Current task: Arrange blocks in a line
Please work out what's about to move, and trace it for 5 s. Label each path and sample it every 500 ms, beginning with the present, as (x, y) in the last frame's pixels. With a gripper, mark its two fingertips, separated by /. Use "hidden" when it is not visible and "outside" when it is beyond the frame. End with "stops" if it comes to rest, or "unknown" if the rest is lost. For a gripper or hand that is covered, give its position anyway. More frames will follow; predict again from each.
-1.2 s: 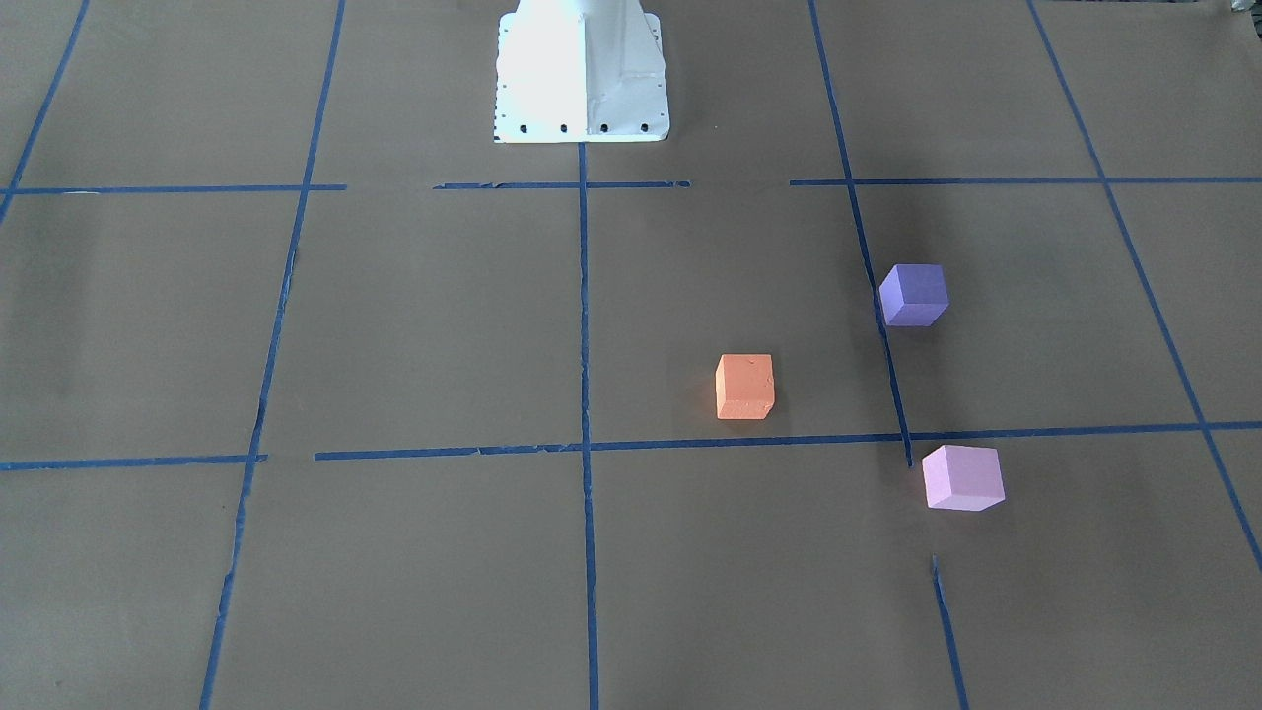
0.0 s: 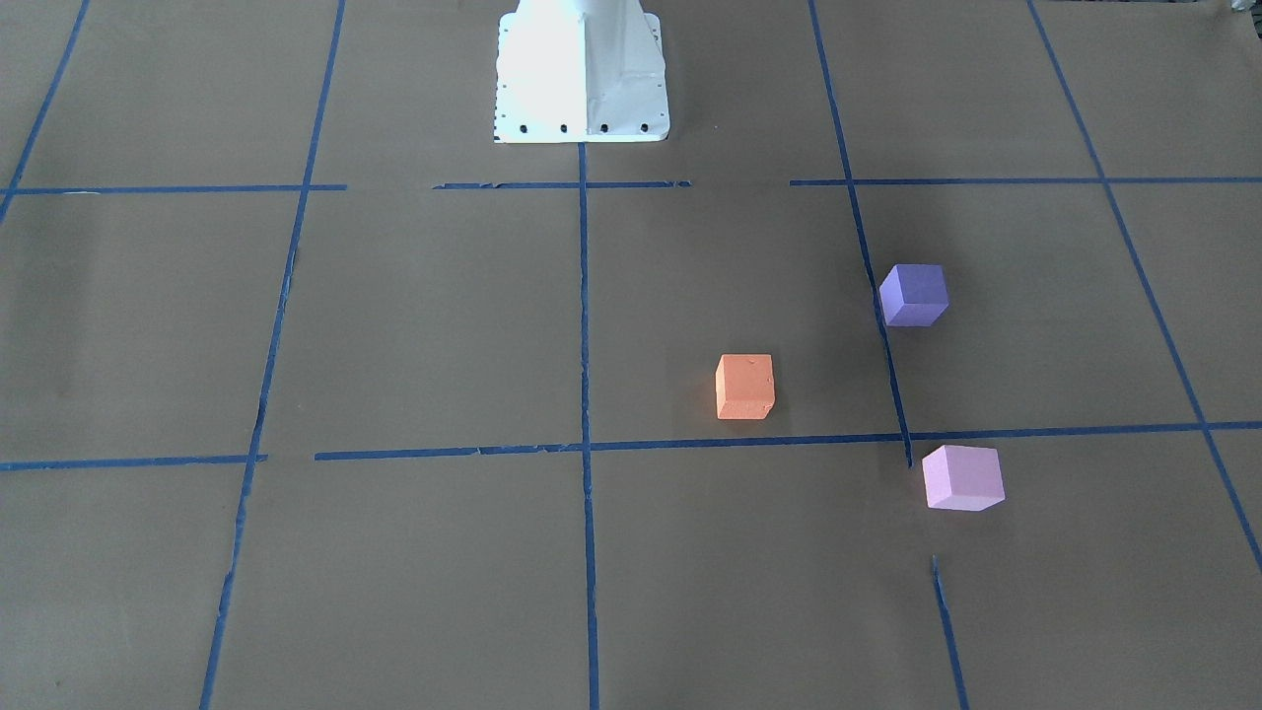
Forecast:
orange block: (743, 387) (743, 387) (743, 387) (743, 387) (743, 387) (755, 386) (811, 382) (884, 375) (924, 371) stops
robot's left gripper: outside (1199, 374)/(1113, 349) (920, 383)/(842, 372) (807, 380)/(734, 381) (783, 390)/(714, 392) (775, 392)/(713, 393) (797, 394)/(754, 395) (922, 377)/(880, 377) (946, 378)/(905, 379) (967, 376)/(901, 378) (1082, 389)/(1006, 389)

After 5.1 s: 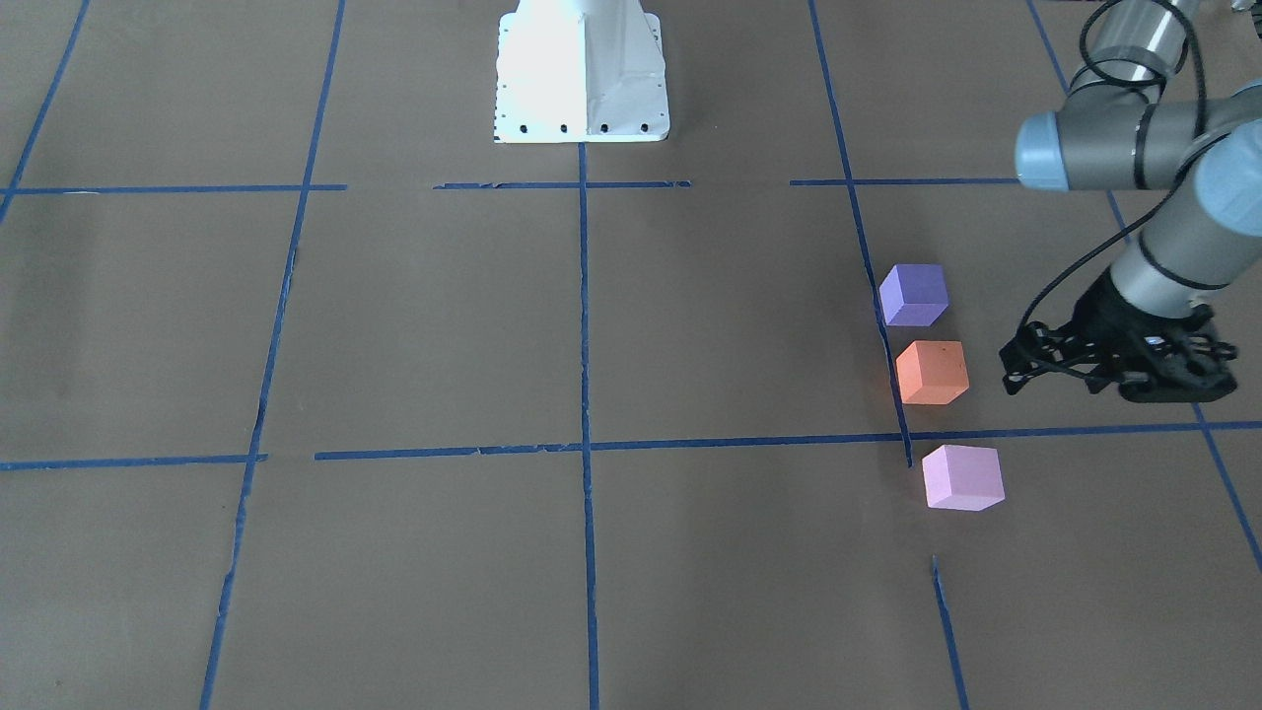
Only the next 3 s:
robot's left gripper: (1113, 388)/(1035, 387) outside outside outside stops

